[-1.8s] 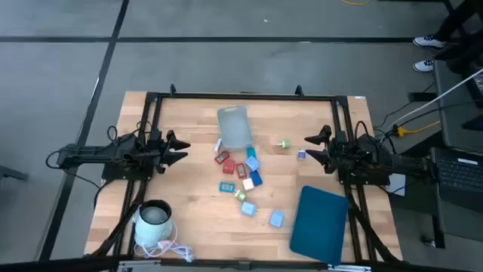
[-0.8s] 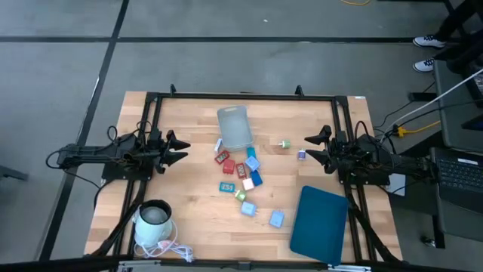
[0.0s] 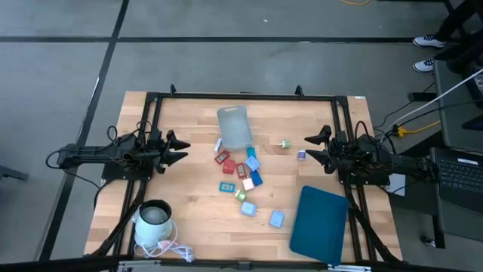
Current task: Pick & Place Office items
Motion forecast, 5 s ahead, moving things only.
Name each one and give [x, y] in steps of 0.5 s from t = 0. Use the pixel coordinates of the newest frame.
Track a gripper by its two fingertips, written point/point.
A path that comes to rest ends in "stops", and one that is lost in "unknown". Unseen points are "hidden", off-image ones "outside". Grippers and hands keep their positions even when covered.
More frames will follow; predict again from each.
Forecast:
robot's left gripper: [191, 146]/[188, 154] [191, 146]/[188, 154] [191, 146]/[188, 154] [190, 141]/[188, 149] [175, 125]/[170, 132] [172, 115]/[169, 118] [172, 114]/[168, 116] [170, 113]/[166, 116] [169, 114]/[163, 118] [158, 106]/[152, 109] [157, 105]/[153, 110]
robot's right gripper: [305, 151]/[304, 139] [305, 151]/[304, 139] [310, 134]/[310, 126] [318, 119]/[316, 117] [308, 116]/[308, 114] [304, 97]/[309, 98] [304, 95]/[307, 97] [302, 98]/[305, 100] [299, 98]/[301, 98] [302, 79]/[304, 80] [279, 66]/[287, 64]

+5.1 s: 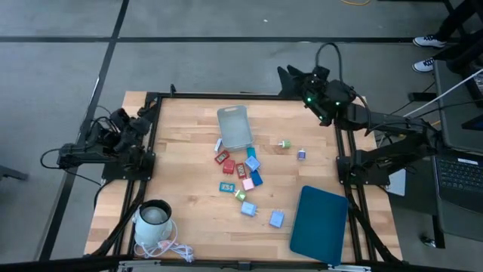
robot's left gripper: [159, 105]/[157, 111] [149, 93]/[157, 99] [163, 104]/[171, 111] [165, 104]/[173, 111] [163, 104]/[171, 110] [161, 103]/[170, 109] [159, 102]/[167, 107] [155, 103]/[164, 108] [154, 103]/[163, 108] [159, 106]/[168, 110] [165, 111]/[174, 115]
robot's right gripper: [277, 69]/[287, 67] [278, 104]/[292, 103] [281, 143]/[294, 141] [287, 156]/[305, 155] [293, 156]/[309, 156] [293, 159]/[307, 160] [294, 156]/[307, 157] [296, 151]/[307, 151] [295, 151]/[304, 150] [293, 155]/[303, 150] [293, 158]/[301, 152]

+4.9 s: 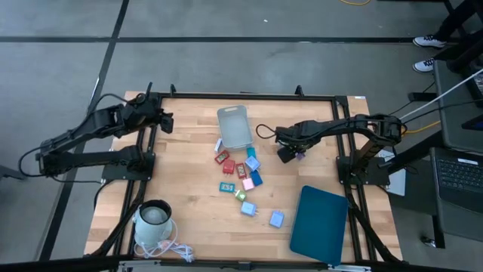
small purple charger: [301, 155] hidden hidden hidden hidden hidden hidden [313, 230] [307, 234] [302, 236] [302, 236]
robot's left gripper: [164, 110]/[173, 114] [167, 111]/[176, 115] [167, 111]/[176, 115] [167, 111]/[176, 115] [170, 107]/[179, 112] [171, 107]/[179, 113] [171, 108]/[179, 113] [174, 106]/[182, 111] [177, 107]/[185, 113] [182, 110]/[190, 116] [186, 115]/[194, 120]
robot's right gripper: [292, 158]/[301, 152] [298, 160]/[306, 154] [300, 161]/[307, 156] [299, 160]/[304, 157] [275, 154]/[280, 152] [277, 181]/[281, 178] [314, 223]/[320, 221] [317, 227]/[332, 225] [284, 180]/[296, 178] [277, 148]/[284, 139] [284, 149]/[286, 139]

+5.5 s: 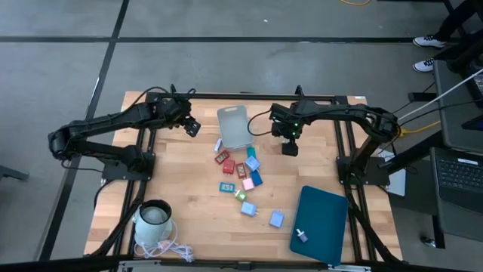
small purple charger: [302, 236] [302, 236] [302, 236] [302, 236] [302, 236] [302, 236] [302, 236] [302, 236] hidden [304, 245] [303, 247]
green charger: [285, 144] [285, 144] hidden hidden hidden [263, 169] hidden hidden hidden hidden hidden
robot's left gripper: [187, 113]/[195, 119] [193, 113]/[201, 119] [195, 112]/[203, 118] [195, 111]/[203, 118] [200, 111]/[208, 117] [207, 113]/[213, 120] [216, 120]/[219, 128] [217, 120]/[220, 129] [220, 122]/[223, 131] [223, 126]/[225, 134] [230, 157]/[227, 166]
robot's right gripper: [286, 151]/[287, 140] [287, 150]/[288, 139] [284, 149]/[285, 139] [284, 145]/[285, 140] [264, 149]/[265, 146] [256, 173]/[256, 170] [265, 205]/[267, 200] [294, 233]/[299, 229] [295, 226]/[302, 226] [296, 225]/[311, 223] [296, 218]/[310, 215]

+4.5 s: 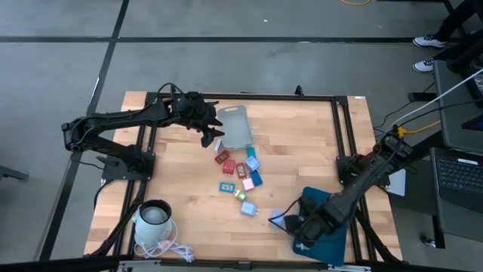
green charger: hidden hidden hidden hidden [306, 215] [306, 215] [306, 215] [306, 215] [306, 215] [304, 221] [299, 236]
green charger: [240, 196] [240, 196] [240, 196] [241, 196] [242, 195] [256, 190] [282, 185] [302, 191] [317, 196] stops
robot's left gripper: [223, 126]/[225, 134] [230, 157]/[227, 166] [236, 177]/[229, 185] [245, 188]/[239, 197] [247, 190]/[242, 199] [260, 188]/[258, 195] [290, 182]/[289, 189] [313, 192]/[311, 198] [322, 193]/[320, 200] [326, 195]/[321, 207] [314, 185]/[310, 195]
robot's right gripper: [296, 225]/[311, 223] [296, 218]/[310, 215] [288, 200]/[301, 201] [297, 156]/[306, 155] [299, 154]/[308, 151] [300, 147]/[308, 144] [313, 133]/[319, 129] [318, 128]/[324, 124] [317, 129]/[324, 125] [317, 130]/[323, 126] [314, 135]/[320, 130]

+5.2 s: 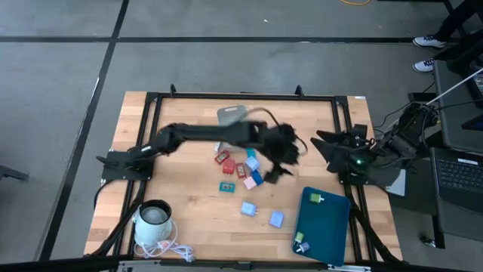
light blue charger: [252, 163] [252, 163] [252, 163] [252, 163] hidden hidden hidden [258, 155] [283, 185] [302, 210] hidden
robot's left gripper: [295, 163]/[291, 173] [232, 146]/[231, 159] [194, 153]/[201, 164] [175, 162]/[181, 172] [172, 165]/[176, 174] [171, 166]/[175, 176] [172, 165]/[175, 175] stops
robot's right gripper: [311, 139]/[317, 132] [292, 154]/[299, 144] [255, 159]/[263, 147] [245, 155]/[254, 145] [247, 165]/[256, 157] [247, 169]/[257, 159] [249, 168]/[256, 162] [252, 161]/[259, 154] [280, 193]/[289, 187] [299, 218]/[309, 215] [308, 225]/[322, 222]

